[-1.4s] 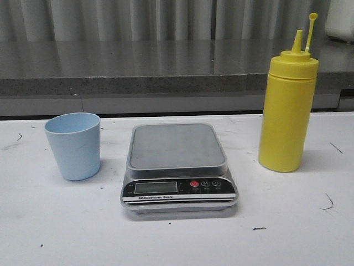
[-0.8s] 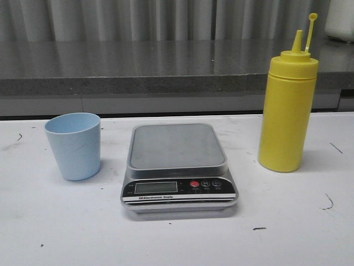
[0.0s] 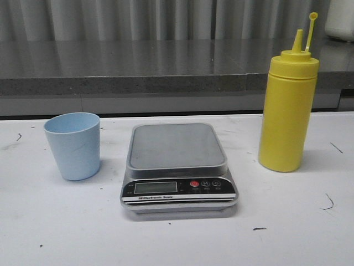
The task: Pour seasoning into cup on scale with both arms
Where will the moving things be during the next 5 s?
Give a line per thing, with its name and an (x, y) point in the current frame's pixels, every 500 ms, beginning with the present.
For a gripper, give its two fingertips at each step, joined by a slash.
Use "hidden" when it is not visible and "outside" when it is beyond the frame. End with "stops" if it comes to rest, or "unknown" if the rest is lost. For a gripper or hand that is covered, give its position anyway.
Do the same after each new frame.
light blue cup: (75, 145) (75, 145) (75, 145) (75, 145) (75, 145) (77, 145) (93, 140) (143, 119) (174, 108) (173, 112) (172, 117)
robot's left gripper: outside outside outside outside (10, 69)/(53, 73) (54, 135)/(89, 142) (73, 148)/(76, 149) (113, 88)/(116, 88) (162, 119)/(164, 120) (156, 114)/(169, 116) (146, 79)/(164, 81)

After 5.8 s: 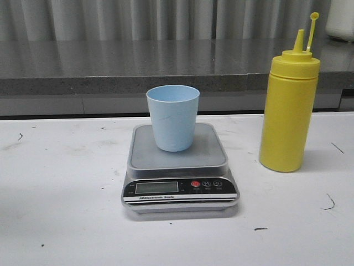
yellow squeeze bottle: (288, 106) (288, 106) (288, 106) (288, 106) (288, 106) (288, 106) (288, 106) (288, 106) (287, 106) (278, 74) (270, 49)
robot's right gripper: outside outside outside outside (314, 122)/outside (287, 138)/(328, 136) (272, 135)/(310, 135) (263, 120)/(299, 122) (252, 128)/(286, 130) (253, 115)/(284, 115) (235, 58)/(253, 29)

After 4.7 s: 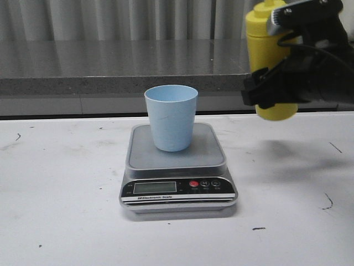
yellow squeeze bottle: (273, 55) (268, 45) (264, 34) (259, 23) (277, 48) (274, 56) (291, 59) (281, 88) (279, 98) (278, 103) (281, 105)
robot's right gripper: (245, 86)/(275, 76) (238, 53)/(248, 19) (245, 45)/(244, 9) (259, 34)/outside (258, 75)/(287, 61) (246, 79)/(277, 81) (260, 81)/(295, 80) (250, 110)/(283, 110) (250, 116)/(282, 116) (249, 124)/(281, 124) (252, 127)/(288, 129)

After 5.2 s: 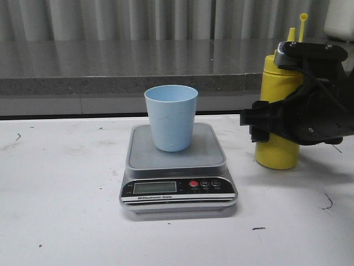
robot's right gripper: (252, 129)/(290, 131) (252, 131)/(289, 133) (251, 132)/(289, 135) (261, 140)/(302, 142) (275, 141)/(318, 143) (278, 120)/(311, 122) (331, 20)/(331, 20) outside outside outside outside

